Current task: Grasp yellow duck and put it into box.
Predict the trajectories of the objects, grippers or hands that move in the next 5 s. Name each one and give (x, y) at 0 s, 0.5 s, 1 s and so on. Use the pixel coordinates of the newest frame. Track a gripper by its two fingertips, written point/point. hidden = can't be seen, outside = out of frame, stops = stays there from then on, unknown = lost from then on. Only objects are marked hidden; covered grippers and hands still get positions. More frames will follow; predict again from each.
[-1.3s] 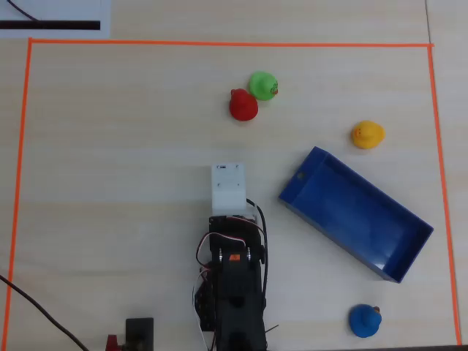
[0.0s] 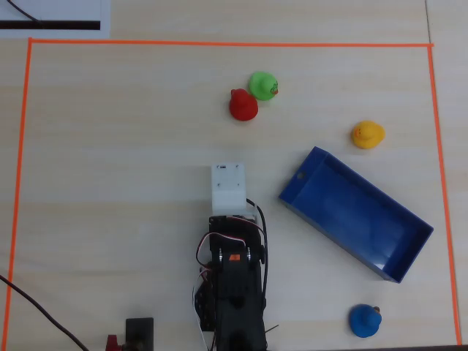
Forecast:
gripper: (232, 219)/(230, 219) (232, 219)/(230, 219) (232, 219)/(232, 219) (232, 219)/(232, 219) (233, 176)/(227, 176) (293, 112)/(264, 94) (362, 129)/(336, 102) (381, 140)/(355, 104) (379, 144)/(355, 109) (387, 151)/(363, 115) (384, 150)/(366, 126)

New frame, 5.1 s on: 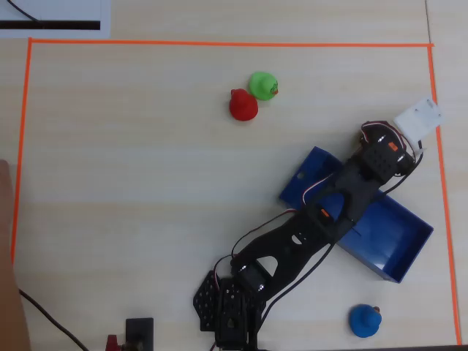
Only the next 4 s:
yellow rubber duck: hidden (415, 137) (424, 175) hidden hidden (380, 233) stops
gripper: (387, 148)/(376, 134) (412, 139)/(410, 135) (402, 192)/(401, 187) (372, 237)/(371, 233) (385, 237)/(377, 202) (426, 146)/(425, 145) (241, 154)/(241, 154) (223, 206)/(223, 206) (224, 218)/(224, 218)

